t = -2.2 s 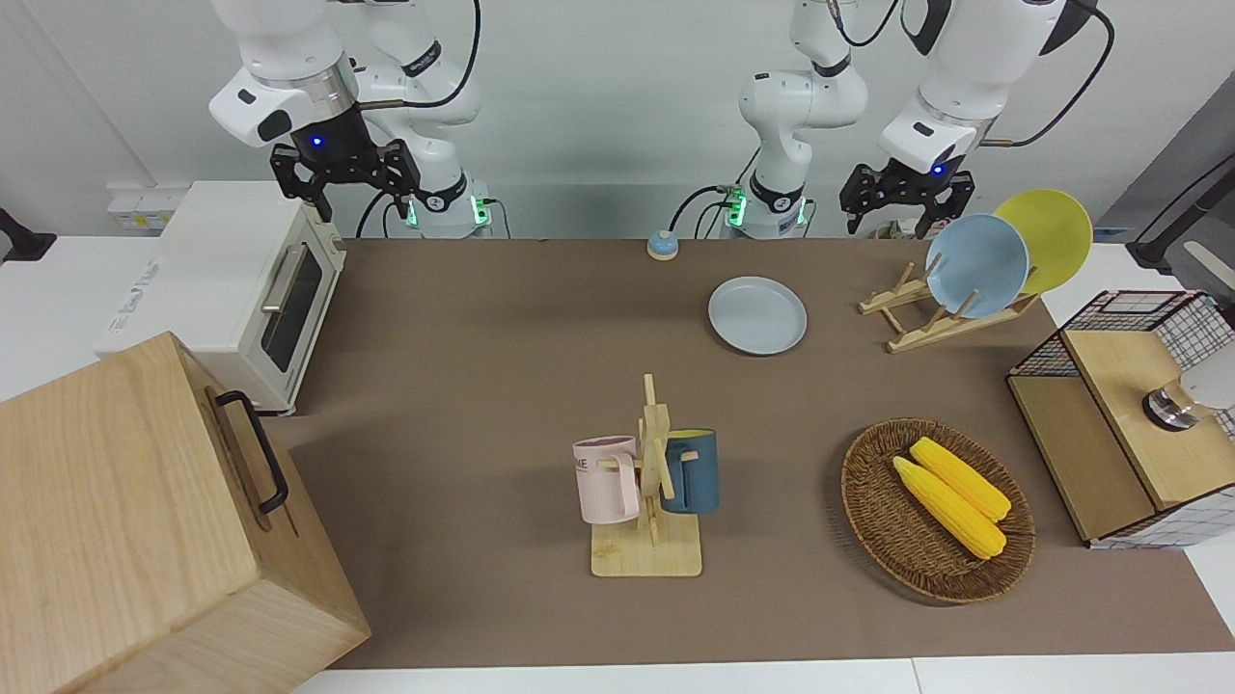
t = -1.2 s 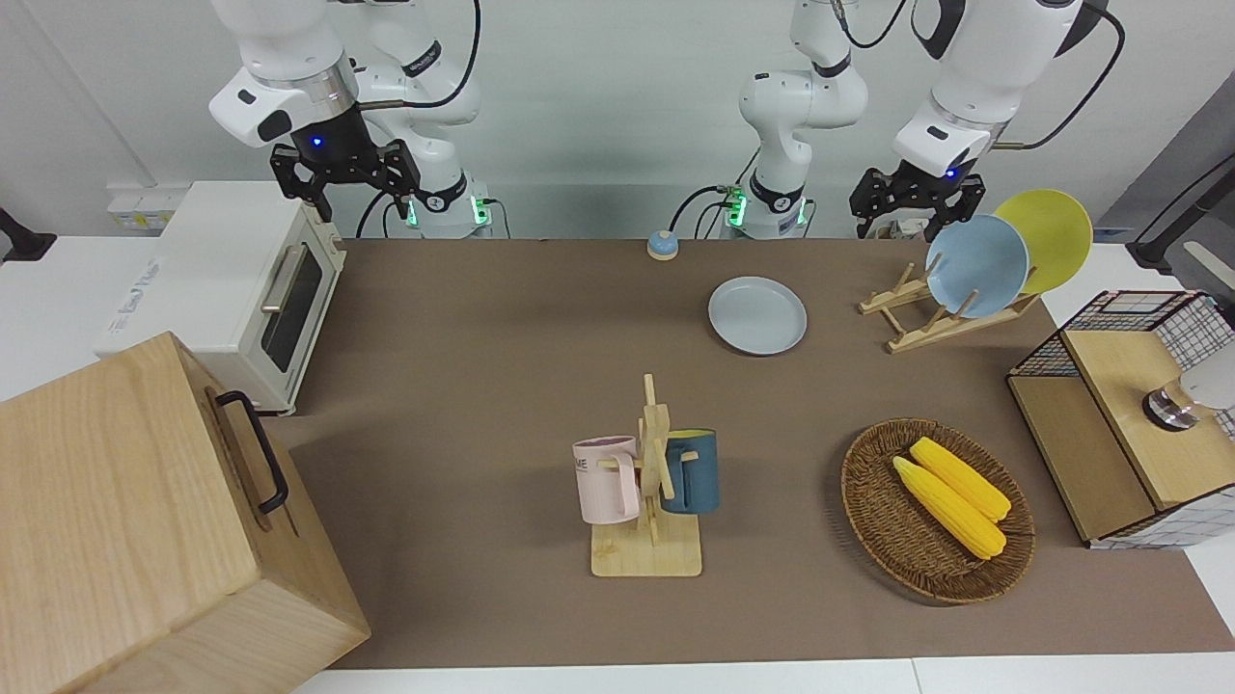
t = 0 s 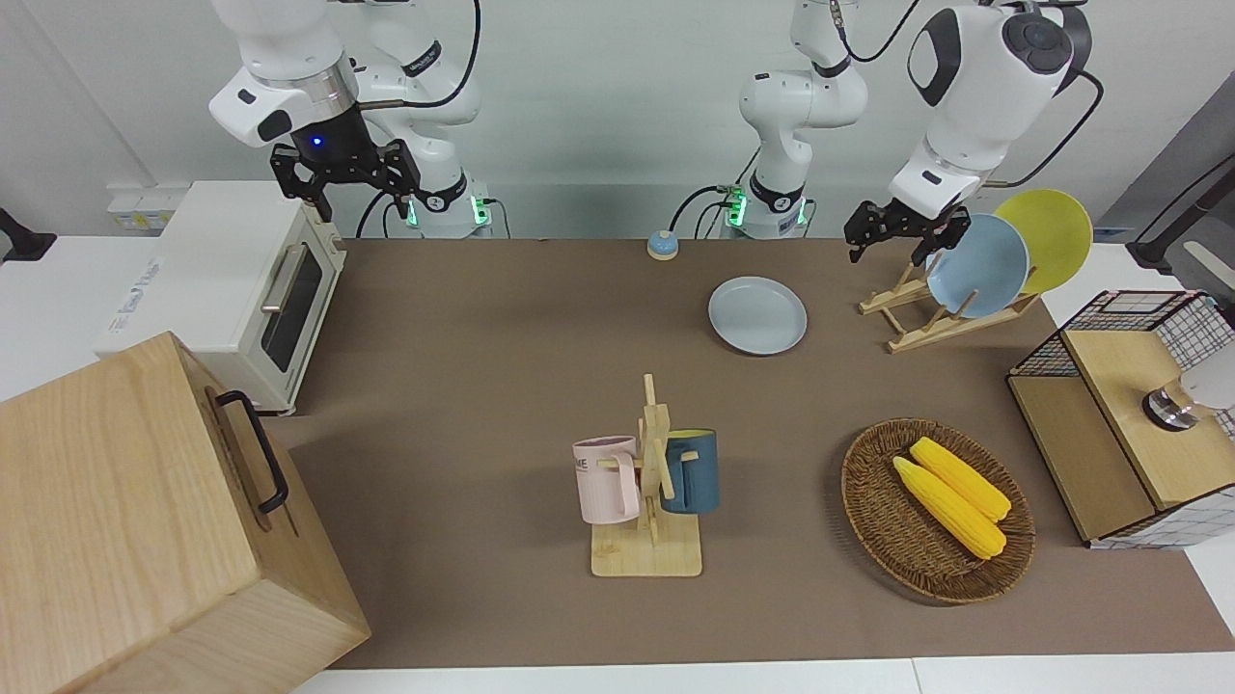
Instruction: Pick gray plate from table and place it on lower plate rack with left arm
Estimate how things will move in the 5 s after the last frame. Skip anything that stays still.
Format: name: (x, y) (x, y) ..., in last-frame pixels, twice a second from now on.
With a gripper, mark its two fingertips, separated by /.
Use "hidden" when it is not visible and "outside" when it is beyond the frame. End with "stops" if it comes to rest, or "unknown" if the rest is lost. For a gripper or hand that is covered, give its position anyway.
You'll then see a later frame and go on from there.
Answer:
right gripper: (853, 260)/(915, 264) (838, 271)/(897, 275) (822, 276)/(878, 280) (808, 282)/(860, 286) (798, 287)/(848, 289) (794, 294)/(842, 297) (789, 303)/(834, 306) (784, 312)/(824, 314) (790, 316)/(811, 316) (796, 316)/(803, 315) (804, 311)/(810, 310)

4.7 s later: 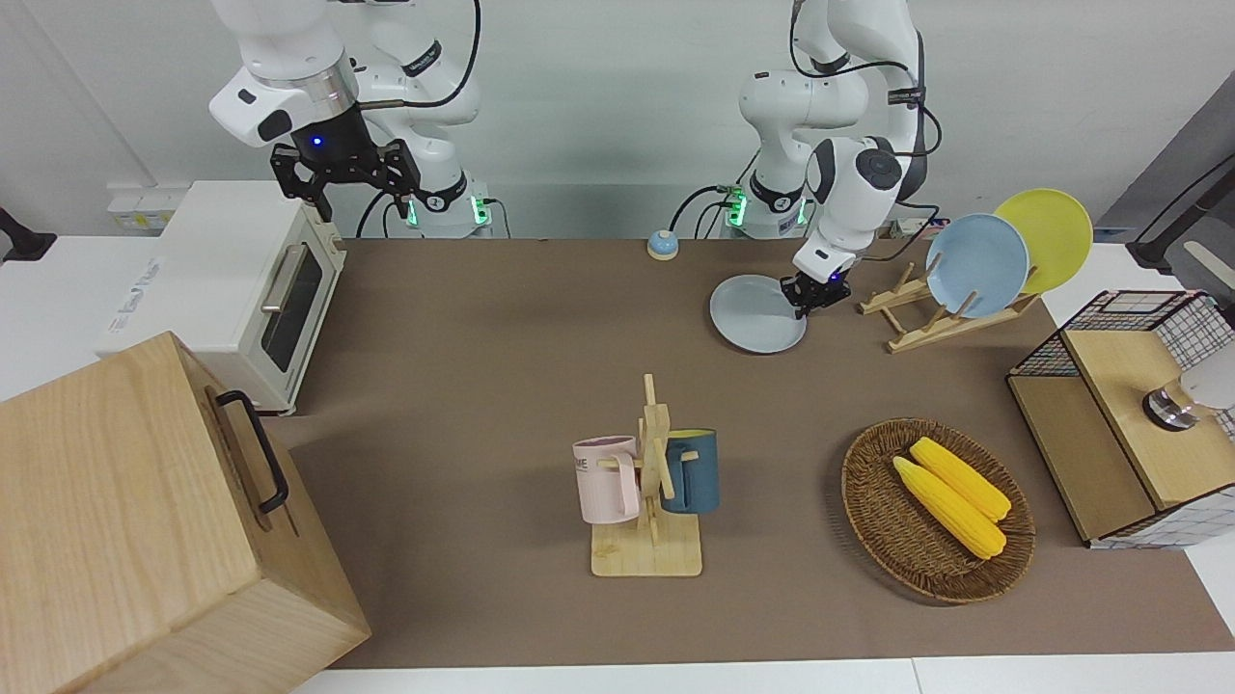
gray plate: (758, 312) (765, 309) (782, 291) (800, 264) (818, 236) (833, 225) (847, 214) (872, 210) (910, 212) (935, 221) (944, 235)
right gripper: (797, 316)/(803, 314) (808, 307)/(814, 307) (826, 287)/(833, 285) (847, 258)/(854, 256) (868, 229)/(875, 227) (885, 214)/(893, 212) (902, 199)/(911, 197) (926, 190)/(935, 189) (958, 189)/(967, 189) (974, 197)/(984, 197) (973, 214)/(982, 214)

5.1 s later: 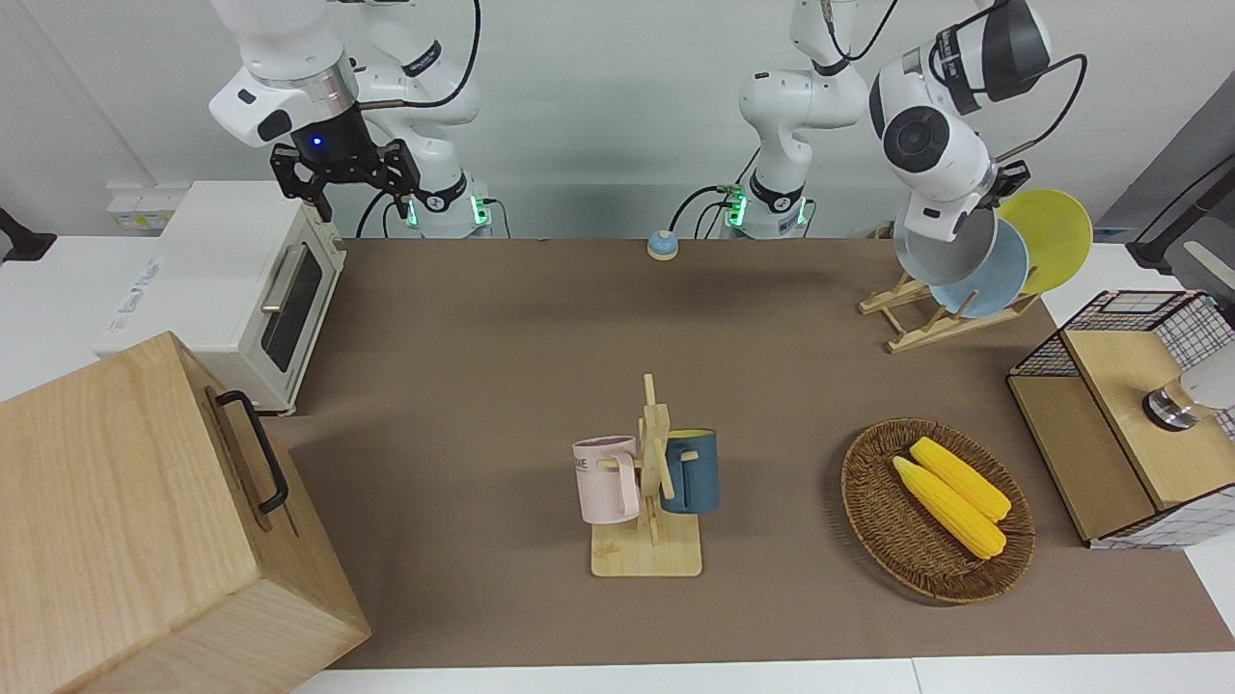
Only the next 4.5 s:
gray plate: (946, 237) (938, 250) (930, 263) (922, 276) (918, 280) (914, 287) stops
right gripper: (973, 216)/(982, 216) (963, 226)/(972, 226) (953, 237)/(962, 237) (943, 247)/(953, 247) (937, 252)/(946, 252) (929, 259)/(939, 259) (930, 261)/(947, 263) (917, 253)/(960, 255) (901, 247)/(963, 251) (881, 261)/(950, 248)

